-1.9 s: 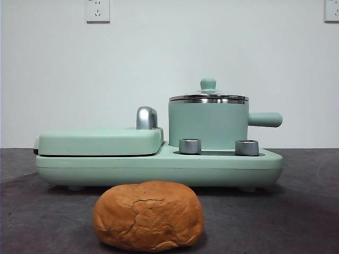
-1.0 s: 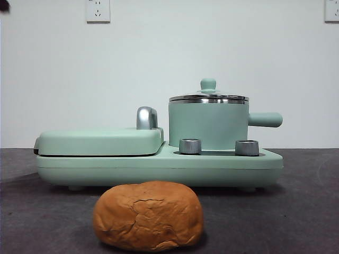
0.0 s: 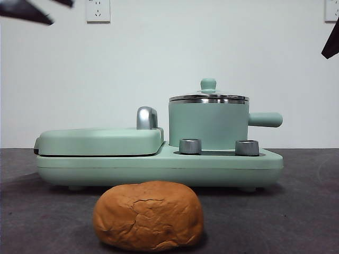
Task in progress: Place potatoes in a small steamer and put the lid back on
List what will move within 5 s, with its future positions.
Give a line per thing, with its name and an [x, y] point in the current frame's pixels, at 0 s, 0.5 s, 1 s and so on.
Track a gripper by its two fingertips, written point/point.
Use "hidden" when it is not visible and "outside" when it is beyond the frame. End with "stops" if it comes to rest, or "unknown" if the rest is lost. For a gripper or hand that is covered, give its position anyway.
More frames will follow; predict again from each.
glass lid with green knob: [209, 94] [209, 94] [209, 94] [209, 94] [208, 94] [208, 94] [199, 57] [152, 15] [68, 1] [47, 0] [46, 0]
left gripper: [53, 23]/[73, 6] [114, 27]/[136, 14] [169, 45]/[191, 36] [187, 68]/[209, 62] [203, 84]/[219, 82] [212, 88]/[219, 87] [202, 48]/[211, 46] outside outside outside outside
right gripper: [324, 57]/[338, 62] [327, 58]/[338, 63] [327, 58]/[338, 63] [326, 57]/[338, 63] [325, 56]/[338, 62] [324, 55]/[338, 61] [325, 56]/[338, 62] [320, 55]/[338, 61] [302, 53]/[323, 59] [232, 79]/[245, 88] [162, 149]/[182, 142]

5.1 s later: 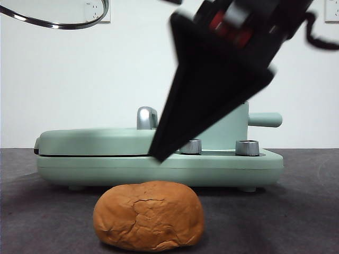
glass lid with green knob: [46, 0] [46, 0] [49, 0] [49, 0] [49, 0] [49, 0] [49, 0] [49, 0] [51, 0] [96, 3] [137, 38]
brown potato: [148, 216] [149, 217] [155, 97] [184, 9] [200, 28] [204, 81] [206, 109] [206, 120] hidden hidden hidden
right gripper: [154, 159]/[175, 149] [154, 210]/[173, 190] [159, 98]/[177, 91] [182, 6]/[195, 4] [195, 27]/[213, 23] [200, 81]/[216, 79] [201, 108]/[216, 106] [200, 114]/[215, 113] [192, 96]/[214, 98] [220, 6]/[242, 12] outside

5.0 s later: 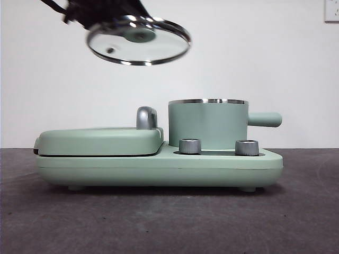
glass lid with green knob: [139, 39] [185, 49] [202, 67] [205, 82] [209, 93] stops
left gripper: [144, 23]/[153, 21] [188, 37]/[196, 34] [206, 58]/[214, 56] [209, 74]/[217, 72] [213, 87]/[220, 85] [212, 88]/[220, 86] [208, 88]/[221, 87] [200, 87]/[224, 85] [175, 31]/[197, 21] [110, 0]/[134, 2] [80, 4]/[101, 0]

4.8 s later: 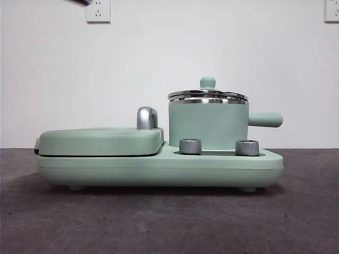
left gripper: [89, 4]/[110, 0] [64, 4]/[85, 0] outside outside outside outside outside outside outside outside outside

